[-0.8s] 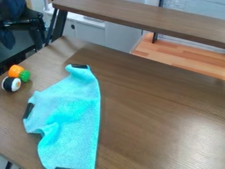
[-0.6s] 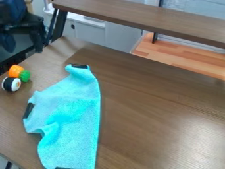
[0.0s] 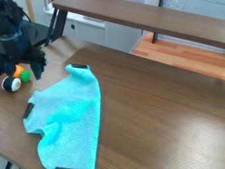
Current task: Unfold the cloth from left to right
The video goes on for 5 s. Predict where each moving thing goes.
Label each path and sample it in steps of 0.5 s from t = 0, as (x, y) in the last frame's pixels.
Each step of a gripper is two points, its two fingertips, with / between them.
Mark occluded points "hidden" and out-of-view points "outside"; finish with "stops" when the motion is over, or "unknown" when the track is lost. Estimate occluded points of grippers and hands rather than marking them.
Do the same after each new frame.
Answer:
turquoise cloth: (67, 119) (67, 119) (67, 119) (67, 119) (67, 119) (67, 119) (67, 119) (68, 119) (68, 119) (71, 119) (77, 116)
black robot gripper: (10, 76)/(38, 79) (9, 89)/(36, 92) (9, 102)/(36, 104) (9, 109)/(36, 111) (9, 113)/(35, 115) (16, 111)/(35, 114) (26, 106)/(40, 108) (36, 101)/(45, 102) (46, 96)/(50, 96) (70, 88)/(75, 88) (95, 85)/(99, 85)

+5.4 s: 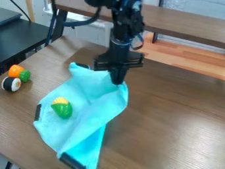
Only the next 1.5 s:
turquoise cloth: (82, 113) (92, 114) (109, 115) (113, 119)
yellow and green toy corn: (62, 108) (62, 108) (64, 108) (69, 108)
black robot gripper: (115, 84)/(119, 84) (134, 82)/(138, 82) (156, 79)/(160, 79) (162, 84)/(166, 85)

